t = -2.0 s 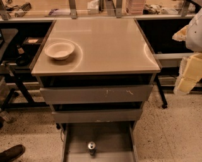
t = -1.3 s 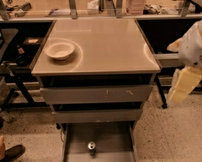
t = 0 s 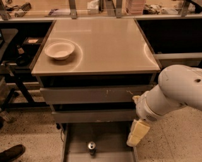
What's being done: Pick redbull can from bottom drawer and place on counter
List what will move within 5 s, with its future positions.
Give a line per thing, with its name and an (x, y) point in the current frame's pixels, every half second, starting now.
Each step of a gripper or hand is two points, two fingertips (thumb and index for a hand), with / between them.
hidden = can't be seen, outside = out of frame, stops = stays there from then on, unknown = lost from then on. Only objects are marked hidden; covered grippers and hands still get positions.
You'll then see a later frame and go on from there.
robot gripper: (130, 144)/(133, 98) (122, 155)/(126, 113) (112, 161)/(117, 129) (110, 161)/(116, 130) (104, 161)/(114, 132) (101, 161)/(113, 134) (99, 161)/(112, 135) (99, 161)/(111, 135) (98, 159)/(110, 134) (97, 159)/(110, 136) (95, 159)/(108, 137)
human hand: outside (1, 138)/(0, 140) outside outside (10, 132)/(4, 136) outside outside outside outside outside outside

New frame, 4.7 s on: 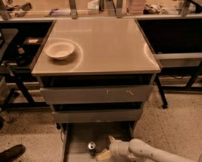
robot gripper: (96, 159)/(109, 136) (95, 159)/(107, 138) (93, 160)/(105, 139) (91, 161)/(103, 140) (89, 160)/(101, 139) (87, 158)/(98, 138) (85, 156)/(95, 138) (85, 151)/(91, 141) (86, 149)/(90, 142) (86, 149)/(90, 142) (87, 146)/(91, 140)

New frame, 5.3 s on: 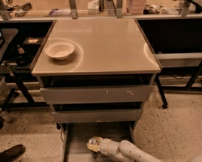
redbull can: (93, 146) (96, 141) (99, 136) (99, 134) (101, 130) (105, 123) (105, 120) (108, 116) (110, 112) (111, 107) (112, 98)
robot gripper: (87, 144)/(92, 138) (90, 139)/(95, 132) (92, 133)/(98, 126) (93, 131)/(98, 125) (94, 126)/(100, 120) (97, 118)/(104, 112) (98, 115)/(105, 109) (100, 111)/(108, 104) (101, 107)/(109, 100) (102, 102)/(111, 94) (103, 92)/(112, 84)

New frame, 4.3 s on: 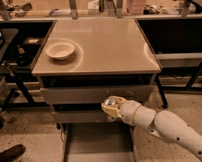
redbull can: (111, 110) (112, 101) (113, 92) (113, 81) (113, 67) (114, 53) (111, 48) (108, 46) (103, 45) (102, 45) (101, 46)
robot gripper: (102, 105)/(110, 97) (103, 95)/(112, 87) (103, 86)/(113, 78) (104, 75)/(114, 66) (104, 61)/(113, 52) (104, 46)/(113, 37) (102, 40)/(110, 32) (99, 38)/(107, 31) (95, 36)/(103, 31) (94, 36)/(101, 31) (93, 37)/(101, 32)

